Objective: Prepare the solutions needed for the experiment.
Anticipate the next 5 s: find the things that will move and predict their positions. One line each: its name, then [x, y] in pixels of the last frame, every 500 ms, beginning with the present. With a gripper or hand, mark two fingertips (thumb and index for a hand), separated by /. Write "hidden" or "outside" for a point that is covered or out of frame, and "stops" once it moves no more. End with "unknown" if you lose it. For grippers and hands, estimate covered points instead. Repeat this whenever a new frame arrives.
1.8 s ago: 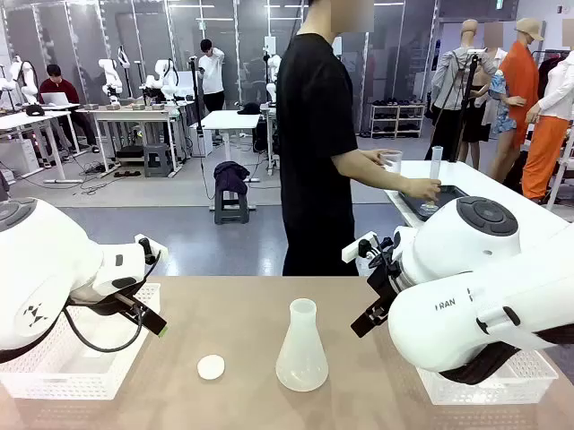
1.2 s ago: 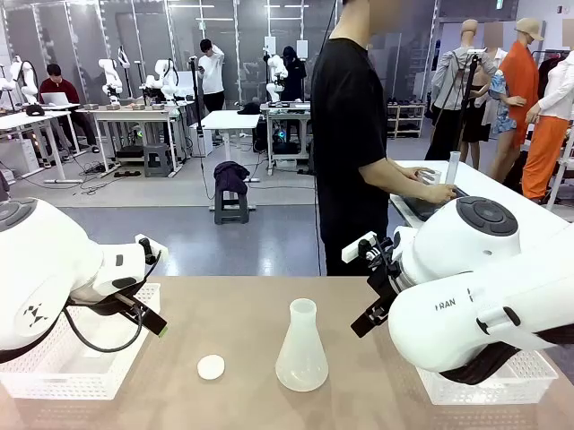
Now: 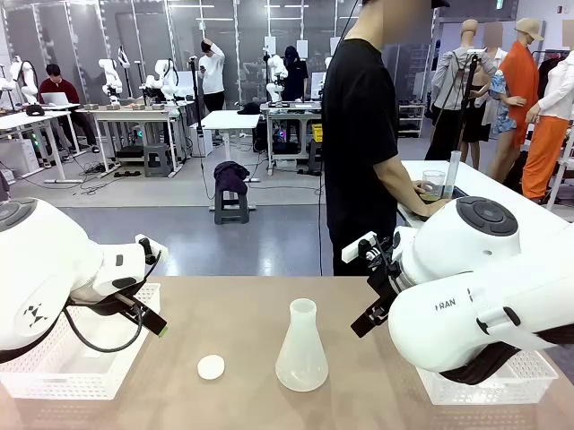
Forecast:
plastic graduated cylinder: [449, 183] [449, 183] [449, 183] [449, 183] hidden [449, 183] [449, 183] [449, 183] [431, 176] [392, 172] [330, 175]
clear measuring cup with handle: [432, 186] [432, 186] [432, 186] [432, 186] [432, 186] [432, 186] [432, 186] [432, 186] [429, 185] [409, 184] [366, 184]
hand on the left: [447, 201]/[453, 203] [447, 201]/[453, 203] [447, 201]/[453, 203] [447, 201]/[453, 203] [447, 201]/[453, 203] [447, 201]/[453, 203] [447, 201]/[454, 204] [448, 201]/[455, 204] [430, 190]/[436, 195] [392, 184]/[396, 190] [333, 187]/[333, 194]
hand on the right: [424, 192]/[436, 185] [424, 192]/[436, 185] [424, 192]/[436, 185] [424, 192]/[436, 185] [424, 192]/[436, 185] [424, 192]/[436, 185] [424, 192]/[436, 185] [424, 192]/[436, 185] [419, 187]/[434, 182] [398, 182]/[417, 181] [359, 180]/[377, 185]
robot's left gripper: [161, 333]/[132, 313] [161, 333]/[132, 313] [160, 337]/[131, 318] [160, 329]/[127, 329] [158, 311]/[127, 321] [148, 298]/[120, 326] [101, 283]/[82, 331] [110, 295]/[92, 340] [119, 271]/[114, 317] [113, 263]/[129, 309] [116, 265]/[130, 310]
robot's right gripper: [389, 309]/[359, 332] [389, 309]/[359, 332] [387, 311]/[356, 333] [383, 321]/[347, 328] [385, 329]/[349, 328] [402, 323]/[365, 320] [476, 275]/[464, 301] [483, 260]/[492, 289] [485, 259]/[494, 289] [472, 241]/[496, 272] [465, 239]/[490, 268]

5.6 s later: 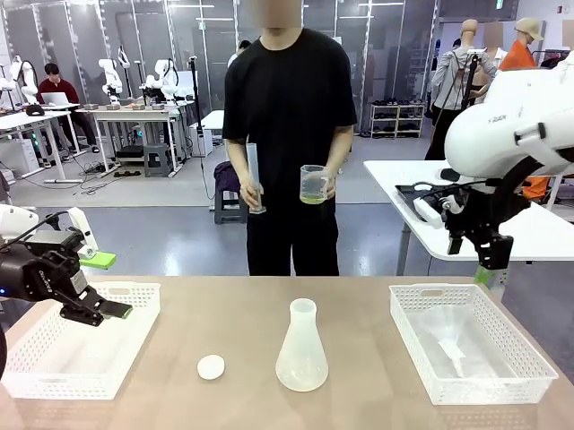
translucent plastic funnel: [447, 333] [447, 333] [447, 333] [446, 333] [446, 334] [445, 334] [449, 290] [454, 246] [457, 211] [444, 209] [387, 190]
plastic graduated cylinder: [255, 179] [250, 194] [245, 208] [238, 219] [231, 228] [223, 237] [228, 239] [233, 241] [237, 242] stops
clear measuring cup with handle: [315, 185] [319, 203] [324, 221] [321, 229] [315, 231] [308, 232] [313, 235] [319, 238] [323, 241] [320, 241] [317, 243]
hand on the left: [262, 190]/[257, 199] [258, 206]/[253, 217] [254, 222]/[248, 235] [249, 233]/[243, 247] [242, 241]/[237, 255] [235, 249]/[232, 263] [239, 245]/[236, 262] [243, 241]/[241, 261] [247, 239]/[244, 260] [247, 244]/[242, 260] [246, 245]/[240, 261]
hand on the right: [311, 178]/[330, 189] [314, 194]/[336, 206] [317, 209]/[342, 223] [313, 215]/[341, 231] [305, 215]/[334, 231] [297, 215]/[328, 232] [300, 218]/[333, 235] [304, 221]/[339, 238] [307, 223]/[342, 240] [305, 223]/[338, 241] [302, 224]/[335, 243]
robot's right gripper: [457, 253]/[482, 279] [450, 285]/[476, 305] [445, 303]/[470, 321] [443, 317]/[460, 328] [450, 322]/[455, 325] [452, 323]/[454, 324] [453, 292]/[455, 293] [467, 214]/[469, 216] [472, 210]/[474, 213] [469, 211]/[471, 213] [400, 190]/[402, 192]

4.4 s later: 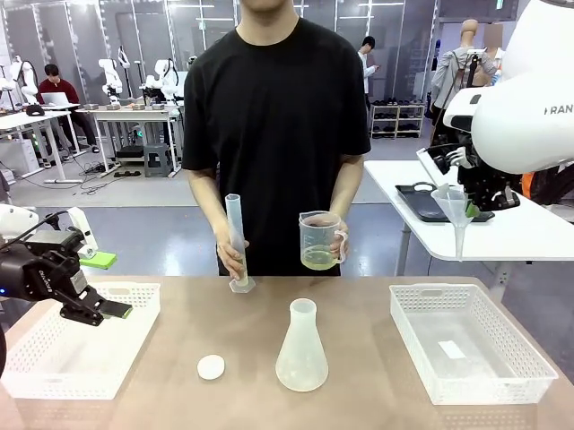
translucent plastic funnel: [456, 212] [399, 194] [320, 185] [300, 192] [306, 211] [309, 231] [307, 248] [302, 261] [301, 279] [300, 291] [300, 295]
robot's right gripper: [469, 210]/[471, 213] [421, 196]/[423, 199] [329, 183]/[332, 186] [317, 193]/[320, 197] [323, 205]/[325, 208] [327, 235]/[330, 238] [322, 252]/[324, 255] [316, 263]/[319, 265] [315, 280]/[317, 283] [314, 293]/[318, 297] [313, 288]/[322, 299]

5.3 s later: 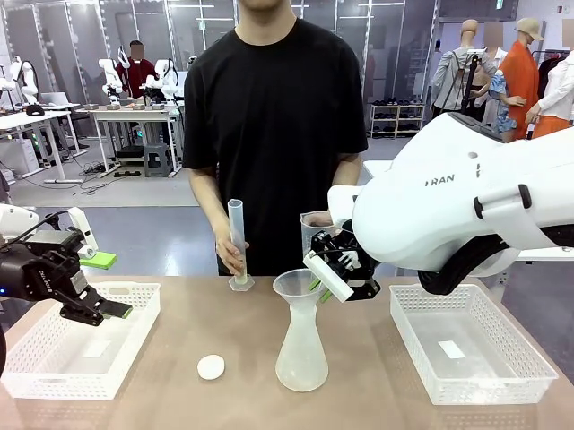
clear measuring cup with handle: [322, 241] [322, 241] [324, 242] [327, 241] [340, 237] [360, 235] [355, 242] [353, 245] [352, 244] [352, 242] [349, 240]
hand on the left: [248, 245]/[242, 258] [249, 245]/[242, 256] [249, 245]/[243, 256] [248, 246]/[242, 257] [239, 243]/[235, 259] [228, 241]/[230, 263] [238, 247]/[233, 269] [242, 247]/[233, 268] [241, 243]/[231, 264] [242, 240]/[231, 261] [244, 236]/[232, 257]
hand on the right: [307, 223]/[340, 241] [307, 223]/[340, 241] [309, 224]/[342, 242] [311, 224]/[345, 241] [323, 223]/[360, 236] [334, 228]/[380, 226] [329, 247]/[370, 232] [327, 255]/[362, 234] [327, 255]/[356, 233] [327, 253]/[353, 229] [326, 251]/[346, 227]
robot's right gripper: [313, 288]/[322, 298] [313, 287]/[323, 298] [313, 287]/[322, 298] [318, 266]/[330, 277] [392, 255]/[403, 268] [417, 262]/[427, 276] [438, 277]/[445, 290] [480, 313]/[482, 318] [457, 305]/[456, 296] [446, 242]/[450, 227] [444, 257]/[446, 242]

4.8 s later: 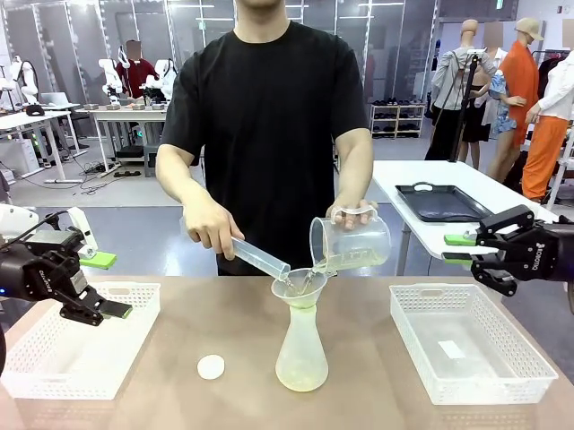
plastic graduated cylinder: [236, 247] [237, 244] [239, 243] [239, 243] [230, 236] [225, 243] [239, 243] [265, 239] [371, 241] [406, 271] [413, 279]
clear measuring cup with handle: [351, 240] [346, 241] [344, 241] [345, 240] [336, 239] [327, 240] [335, 235] [361, 231] [438, 263] [455, 297] [456, 304]
hand on the left: [243, 237]/[231, 259] [246, 235]/[232, 255] [248, 233]/[234, 253] [244, 234]/[237, 255] [231, 231]/[235, 251] [233, 240]/[226, 252] [245, 239]/[241, 253] [269, 237]/[271, 249] [376, 235]/[380, 251] [414, 265]/[421, 280] [336, 273]/[338, 287]
hand on the right: [326, 251]/[350, 227] [326, 252]/[341, 227] [326, 253]/[338, 227] [321, 247]/[355, 228] [317, 225]/[358, 234] [311, 224]/[345, 240] [317, 221]/[353, 233] [341, 219]/[381, 225] [416, 248]/[459, 242] [431, 279]/[479, 278] [390, 274]/[421, 278]
robot's right gripper: [444, 255]/[446, 239] [441, 250]/[446, 227] [437, 256]/[445, 220] [440, 261]/[451, 214] [440, 261]/[451, 214] [440, 261]/[451, 214] [440, 261]/[451, 214] [440, 261]/[451, 214] [433, 263]/[440, 216] [399, 234]/[381, 198] [380, 240]/[348, 224]

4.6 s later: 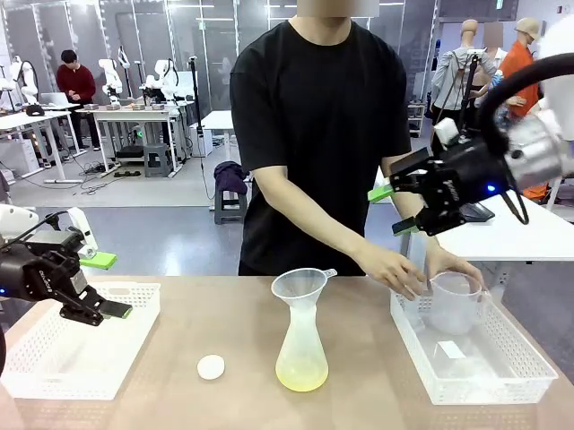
hand on the left: [417, 272]/[425, 288] [315, 273]/[316, 287] [213, 273]/[206, 286] [210, 274]/[205, 288] [208, 273]/[204, 288] [217, 276]/[212, 290] stops
hand on the right: [430, 285]/[480, 286] [379, 271]/[407, 275] [328, 257]/[334, 265] [325, 258]/[330, 268] [321, 257]/[326, 268] [336, 270]/[343, 279] [343, 273]/[350, 282] stops
robot's right gripper: [392, 230]/[371, 199] [378, 242]/[346, 229] [375, 240]/[343, 232] [377, 239]/[347, 236] [340, 233]/[320, 240] [335, 245]/[320, 256] [331, 259]/[316, 271] [323, 268]/[308, 278] [321, 276]/[308, 285] [314, 282]/[308, 286] [310, 284]/[309, 285]

